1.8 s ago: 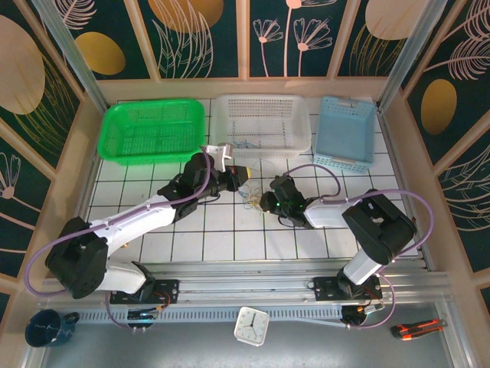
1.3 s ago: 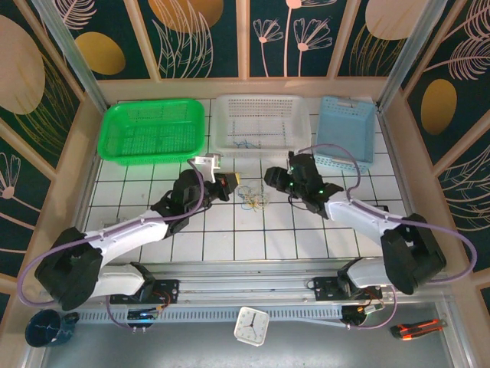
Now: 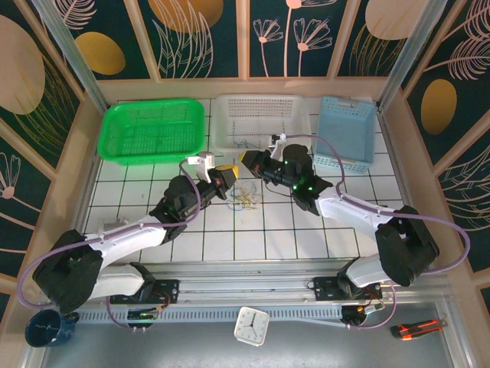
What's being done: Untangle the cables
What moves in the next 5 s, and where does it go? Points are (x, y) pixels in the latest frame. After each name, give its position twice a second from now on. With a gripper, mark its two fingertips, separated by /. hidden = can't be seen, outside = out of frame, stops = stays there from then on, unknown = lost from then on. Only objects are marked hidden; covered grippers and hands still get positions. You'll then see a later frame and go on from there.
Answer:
yellow cable: (242, 184) (244, 170) (268, 152) (327, 129) (336, 130) (343, 128) (339, 130) stops
yellow cable: (246, 202) (245, 210) (244, 215) stops
robot's left gripper: (236, 167)/(236, 167) (221, 178)/(239, 183) (224, 177)/(242, 184) (222, 173)/(242, 180) (222, 170)/(242, 175) (221, 171)/(242, 175) (221, 172)/(242, 175) (225, 171)/(245, 174) (225, 173)/(245, 176) (218, 189)/(237, 190) (204, 193)/(224, 191)
robot's right gripper: (239, 158)/(239, 158) (240, 143)/(240, 143) (248, 135)/(248, 135) (331, 100)/(331, 100) (342, 112)/(346, 118) (344, 103)/(352, 113) (337, 112)/(354, 125) (329, 113)/(347, 127) (313, 115)/(326, 128) (253, 180)/(267, 182) (242, 210)/(252, 210)

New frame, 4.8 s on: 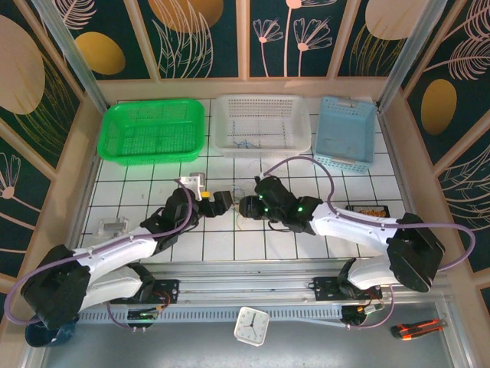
yellow cable: (244, 215) (244, 215) (244, 215) (244, 211) (245, 198) (245, 193) (244, 192) (244, 192) (242, 192) (241, 192) (248, 178)
robot's left gripper: (209, 193)/(229, 193) (197, 193)/(218, 190) (196, 193)/(217, 190) (197, 195)/(219, 191) (210, 191)/(228, 188) (215, 187)/(229, 183) (229, 171)/(237, 166) (241, 174)/(247, 169) (242, 171)/(246, 166) (243, 165)/(244, 163) (226, 170)/(234, 170)
robot's right gripper: (243, 205)/(254, 205) (241, 214)/(251, 214) (239, 211)/(245, 211) (243, 201)/(243, 201) (249, 179)/(249, 179) (249, 175)/(249, 175) (249, 178)/(249, 178) (246, 179)/(246, 179) (241, 184)/(241, 184) (243, 189)/(243, 189) (260, 172)/(260, 172)

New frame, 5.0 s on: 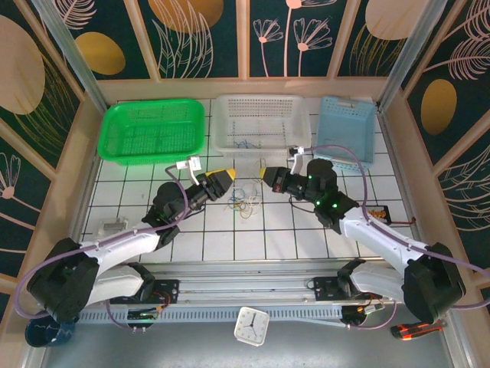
yellow cable: (248, 178) (250, 169) (247, 165) (245, 160) (251, 159) (268, 155) (294, 145) (333, 133) stops
robot's left gripper: (226, 170)/(233, 170) (229, 179)/(239, 182) (236, 171)/(244, 174) (239, 166)/(246, 170) (244, 169)/(244, 169) (246, 180)/(246, 180) (254, 177)/(256, 179) (246, 171)/(254, 176) (233, 167)/(248, 172) (226, 171)/(242, 174) (214, 190)/(232, 188)
robot's right gripper: (261, 171)/(261, 171) (258, 161)/(258, 161) (256, 156)/(256, 156) (251, 158)/(251, 158) (259, 157)/(259, 157) (281, 149)/(281, 149) (296, 136)/(296, 136) (347, 108)/(347, 108) (347, 118)/(355, 128) (332, 112)/(341, 121) (261, 175)/(272, 178)

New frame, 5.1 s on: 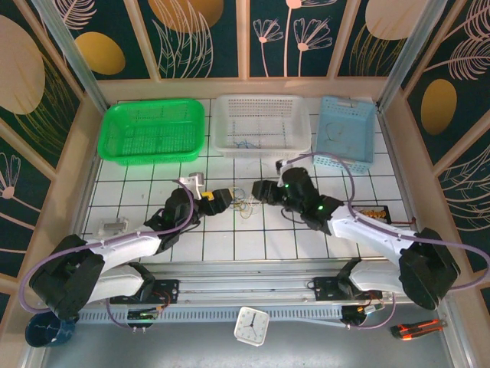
yellow cable: (243, 206) hidden hidden hidden hidden hidden (242, 176) (242, 176) (242, 176) (241, 174) (240, 171)
yellow cable: (246, 209) hidden hidden hidden hidden hidden (247, 184) stops
robot's left gripper: (212, 193)/(230, 191) (204, 195)/(223, 190) (203, 194)/(222, 188) (202, 193)/(221, 187) (203, 193)/(221, 187) (206, 193)/(223, 187) (211, 180)/(226, 174) (220, 167)/(230, 159) (226, 165)/(232, 159) (230, 161)/(232, 158) (230, 160)/(230, 160)
robot's right gripper: (254, 186)/(265, 187) (235, 209)/(243, 208) (233, 211)/(240, 208) (240, 213)/(244, 210) (241, 203)/(241, 203) (248, 175)/(248, 175) (246, 179)/(246, 179) (247, 180)/(247, 180) (247, 179)/(247, 179) (246, 179)/(246, 179) (253, 180)/(253, 180)

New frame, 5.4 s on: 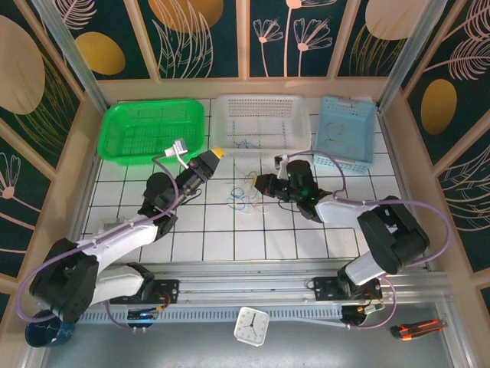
yellow cable: (240, 169) (240, 165) (239, 162) (239, 163) (239, 163) (238, 163) (254, 154) (283, 147) (320, 143) (349, 140) (350, 145)
robot's left gripper: (221, 149)/(221, 149) (224, 143)/(224, 143) (227, 136)/(227, 136) (227, 139)/(227, 139) (227, 139)/(227, 139) (227, 140)/(227, 140) (222, 147)/(222, 147) (221, 148)/(221, 148) (213, 153)/(222, 150) (211, 158)/(222, 154) (211, 160)/(222, 156)
robot's right gripper: (254, 181)/(254, 181) (251, 182)/(255, 183) (251, 182)/(257, 184) (259, 167)/(270, 171) (244, 172)/(252, 177) (244, 171)/(244, 171) (292, 151)/(292, 151) (305, 138)/(305, 138) (346, 123)/(346, 123) (374, 125)/(374, 125) (362, 120)/(370, 132)

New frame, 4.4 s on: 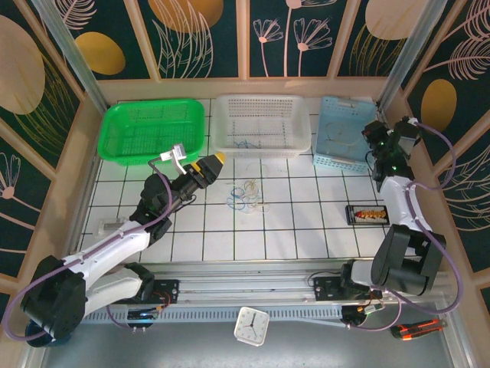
white cable: (248, 201) (248, 201) (248, 201) (248, 201) (248, 201) (248, 201) (247, 201) (247, 177) (249, 174) (251, 171) (253, 169)
robot's left gripper: (211, 158)/(222, 154) (211, 159)/(222, 155) (207, 164)/(220, 158) (196, 175)/(212, 166) (187, 183)/(203, 171) (185, 187)/(200, 174) (186, 187)/(201, 174) (191, 186)/(206, 174) (202, 173)/(217, 166) (227, 150)/(232, 141) (241, 154)/(242, 144)
robot's right gripper: (371, 125)/(371, 125) (366, 118)/(372, 130) (342, 118)/(350, 129) (271, 155)/(283, 159) (230, 177)/(244, 172) (228, 188)/(239, 182) (232, 173)/(232, 173) (240, 139)/(240, 139) (254, 138)/(254, 138) (255, 148)/(255, 148) (253, 148)/(253, 148)

